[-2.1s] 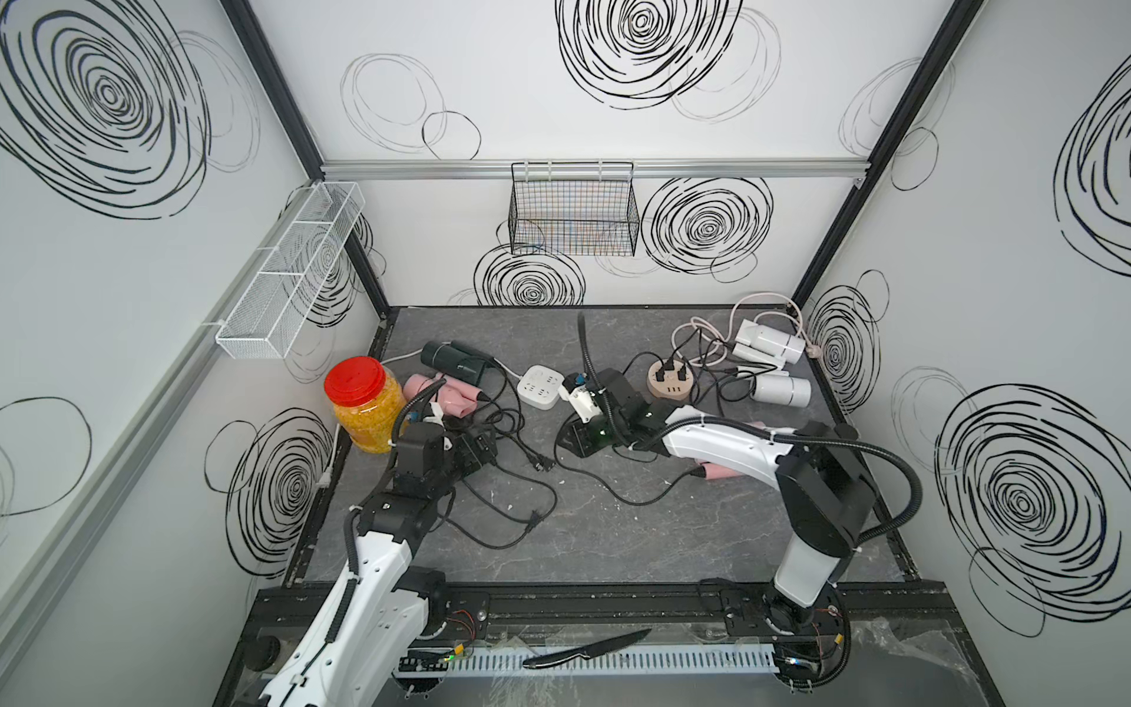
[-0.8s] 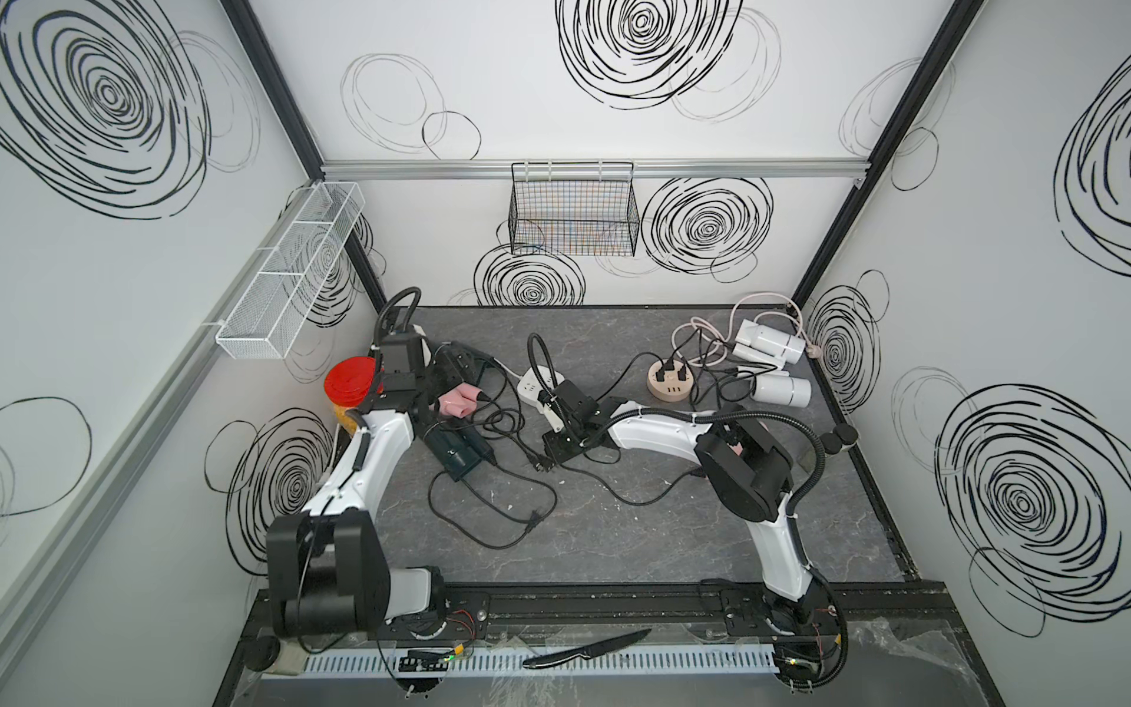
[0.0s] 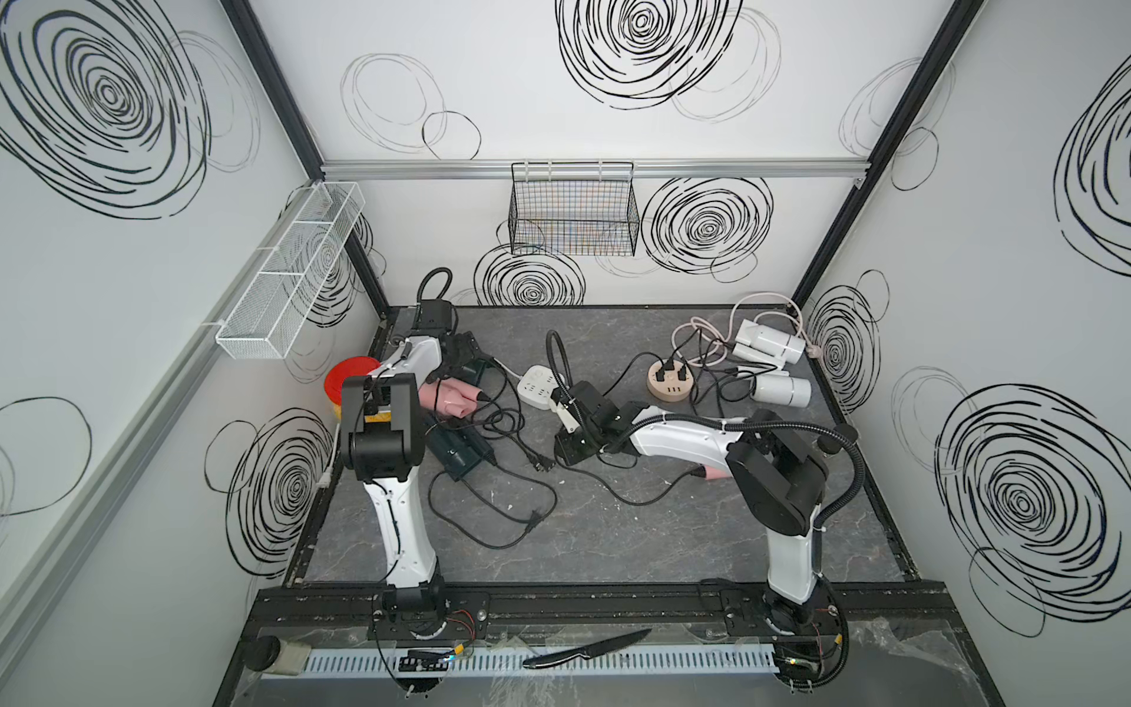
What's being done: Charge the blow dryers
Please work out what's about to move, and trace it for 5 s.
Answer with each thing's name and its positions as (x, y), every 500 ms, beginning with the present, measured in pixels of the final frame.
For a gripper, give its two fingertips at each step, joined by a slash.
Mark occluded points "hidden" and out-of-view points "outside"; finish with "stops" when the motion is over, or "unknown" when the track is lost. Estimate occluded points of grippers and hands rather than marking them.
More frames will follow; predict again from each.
black plug of green dryer: (539, 461) (539, 461) (539, 461) (539, 461) (539, 461) (538, 461) (535, 461) (535, 461) (534, 461) (529, 476) (511, 526)
robot's left gripper: (439, 371)/(473, 353) (463, 352)/(489, 330) (454, 346)/(483, 328) (451, 371)/(477, 361) (475, 359)/(478, 357) (498, 331)/(500, 330) (502, 330)/(504, 330) (483, 331)/(485, 331) (462, 334)/(464, 333) (439, 353)/(442, 353) (438, 409)/(440, 408)
robot's right gripper: (556, 451)/(565, 447) (557, 452)/(566, 448) (556, 450)/(565, 447) (560, 452)/(568, 448) (566, 453)/(575, 450) (565, 419)/(580, 414) (542, 381)/(558, 377) (549, 382)/(551, 382) (542, 384)/(544, 383) (517, 416)/(518, 414) (484, 481)/(485, 478)

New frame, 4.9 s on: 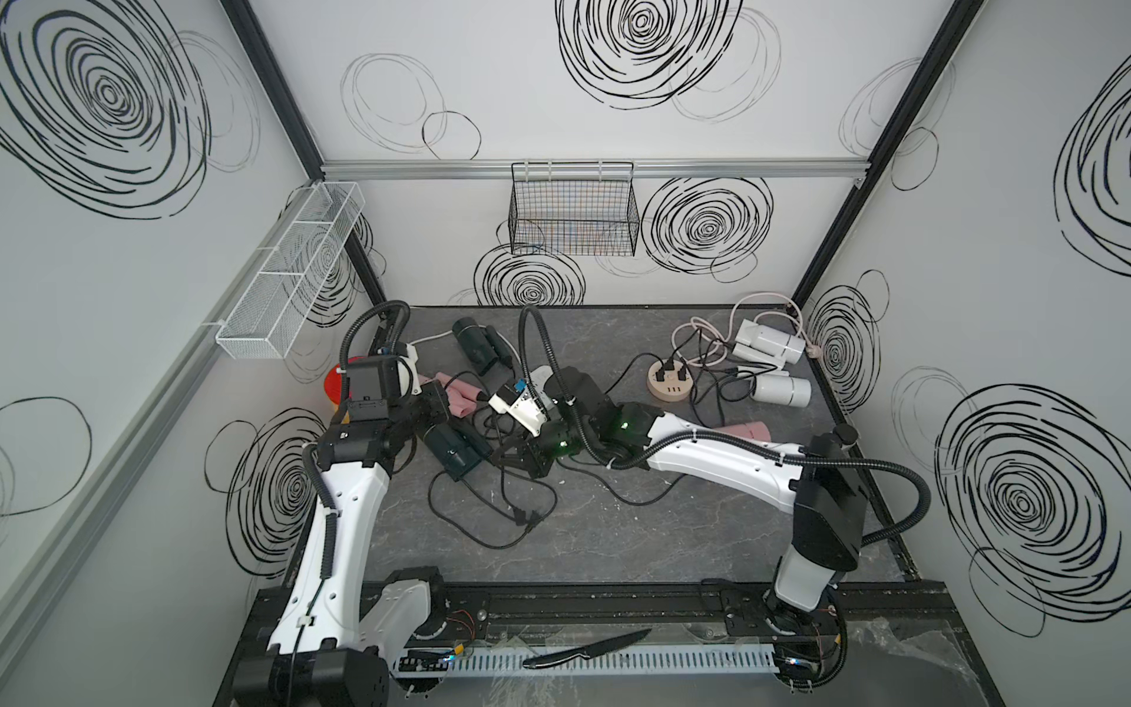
black plug of pink dryer: (491, 444) hidden hidden (525, 445) (557, 392) (592, 334) (603, 290) (606, 305) (600, 344) (588, 373) (585, 375)
black plug of green dryer: (518, 514) (494, 559) (488, 568) stops
robot's left gripper: (442, 397)/(445, 396) (425, 440)/(427, 438) (415, 448)/(417, 446) (408, 442)/(410, 440) (410, 440)/(412, 438) (416, 434)/(418, 433) (422, 424)/(431, 417) (460, 384)/(479, 376) (548, 396)/(563, 397) (579, 368)/(587, 368) (584, 366)/(590, 367)
robot's right gripper: (493, 459)/(495, 457) (471, 489)/(479, 482) (535, 423)/(547, 416) (530, 459)/(545, 449) (538, 456)/(545, 450) (594, 360)/(602, 356) (619, 270)/(629, 267) (613, 296)/(622, 292) (604, 350)/(609, 347) (590, 378)/(593, 375) (594, 381)/(596, 379)

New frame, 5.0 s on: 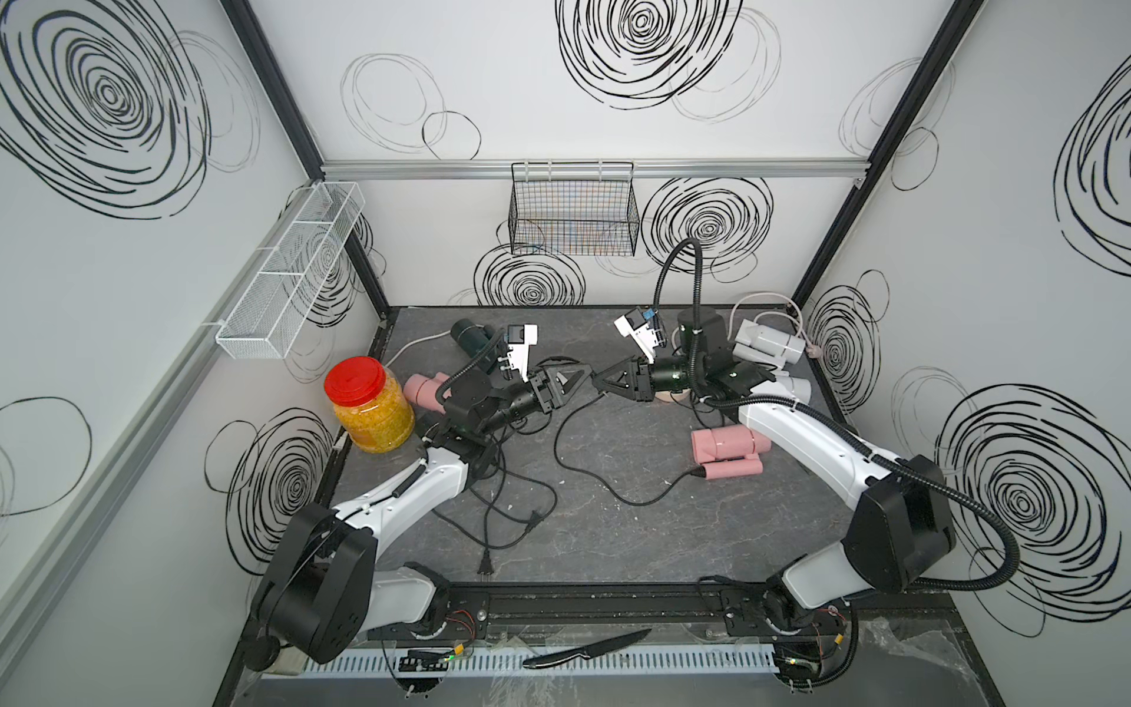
black plug of pink dryer: (585, 375) (585, 376) (585, 376) (585, 376) (587, 377) (585, 374) (572, 363) (553, 353) (531, 366) (525, 378) (532, 384)
robot's left gripper: (584, 366)/(590, 367) (589, 372)/(594, 372) (592, 372)/(593, 372) (587, 368)/(588, 368) (589, 370)/(592, 370) (597, 375)/(600, 375) (594, 371)/(596, 371) (551, 346)/(557, 347) (527, 361)/(533, 364) (529, 367)/(535, 370) (538, 374)/(543, 377)
robot's right gripper: (594, 381)/(597, 379) (594, 381)/(596, 379) (595, 386)/(597, 383) (601, 393)/(604, 390) (601, 388)/(603, 386) (601, 387)/(602, 386) (600, 388)/(603, 384) (618, 392)/(631, 381) (607, 408)/(623, 394) stops

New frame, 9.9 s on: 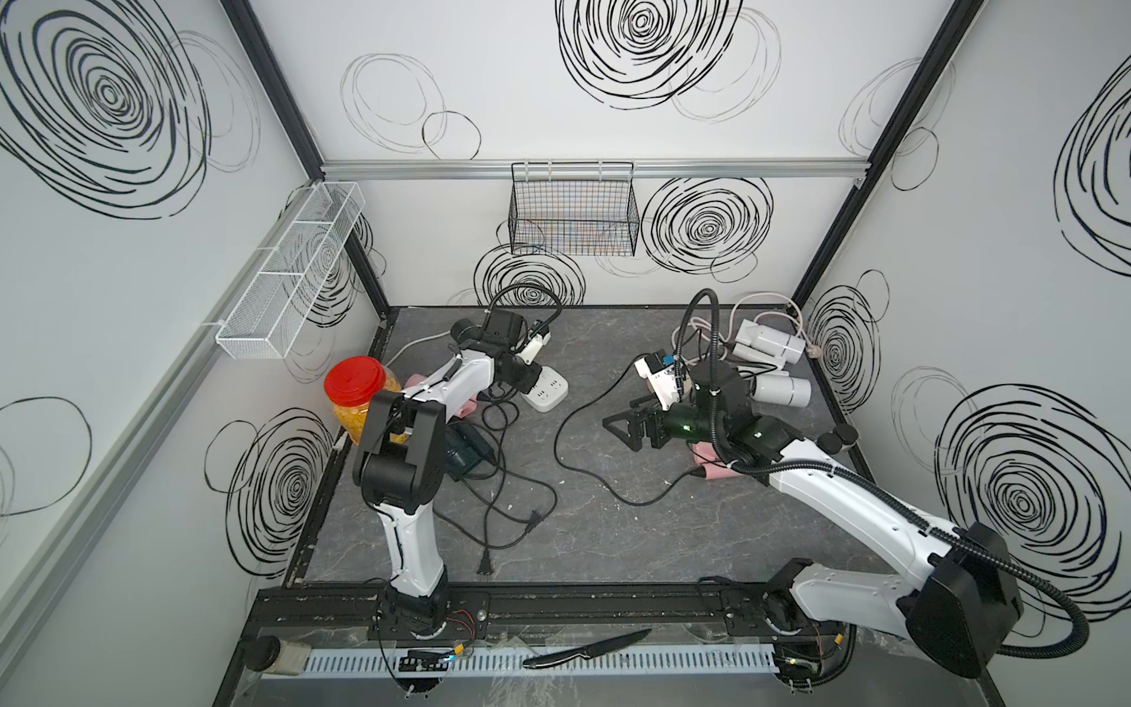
robot's left gripper: (530, 374)/(535, 377) (531, 380)/(536, 383) (532, 378)/(537, 381) (533, 378)/(537, 381) (533, 375)/(537, 378) (534, 375)/(539, 378) (534, 377)/(538, 379) (539, 378)/(544, 380) (542, 380)/(547, 383) (545, 385)/(550, 387) (551, 385)/(556, 387)

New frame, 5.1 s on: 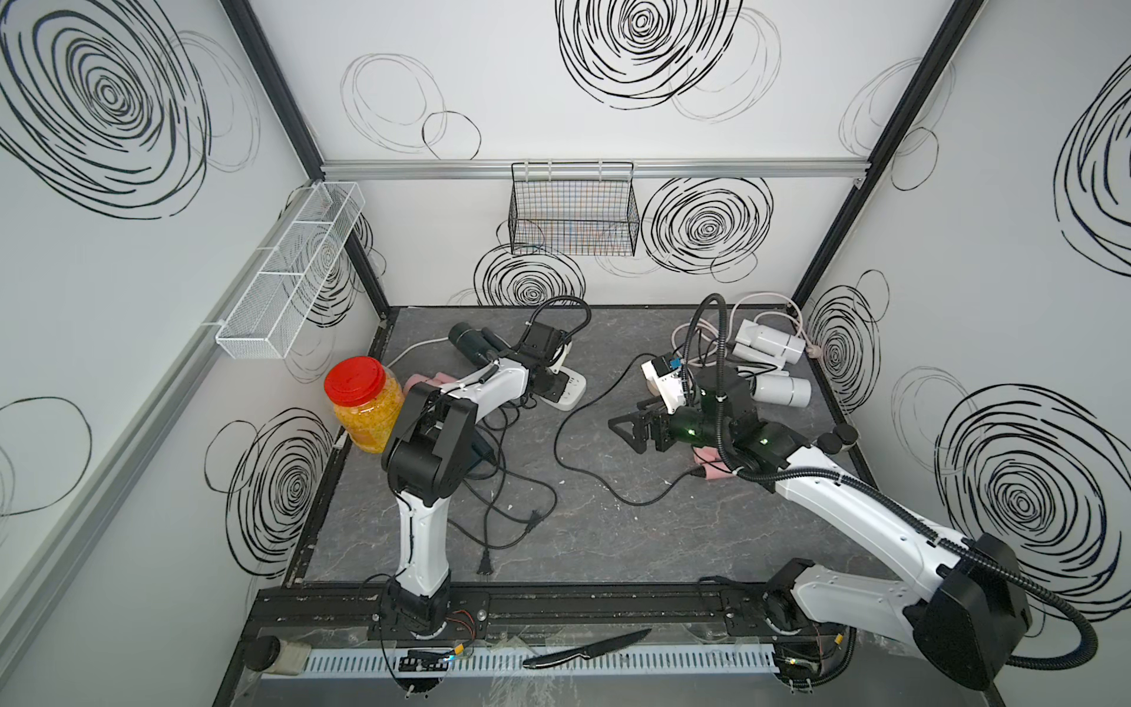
black plug of green dryer: (484, 564) (484, 564) (484, 564) (491, 551) (503, 529) (515, 508) (541, 460) (568, 427) (595, 393) stops
second black plug: (534, 520) (534, 520) (534, 520) (537, 520) (544, 521) (550, 521) (571, 499) (579, 493) (588, 488) stops
robot's left gripper: (551, 384)/(556, 386) (533, 363)/(567, 377) (478, 410)/(524, 413) (469, 528)/(504, 526) (482, 544)/(500, 543) (507, 512)/(509, 512) (549, 408)/(552, 408) (596, 359)/(598, 359) (605, 374)/(606, 375) stops
robot's right gripper: (609, 424)/(637, 407) (610, 424)/(638, 406) (584, 447)/(608, 429) (575, 456)/(600, 441) (582, 452)/(607, 437) (585, 451)/(611, 437) (602, 435)/(630, 426) (596, 434)/(614, 428) (605, 410)/(617, 403) (601, 401)/(610, 397) (600, 399)/(606, 395)

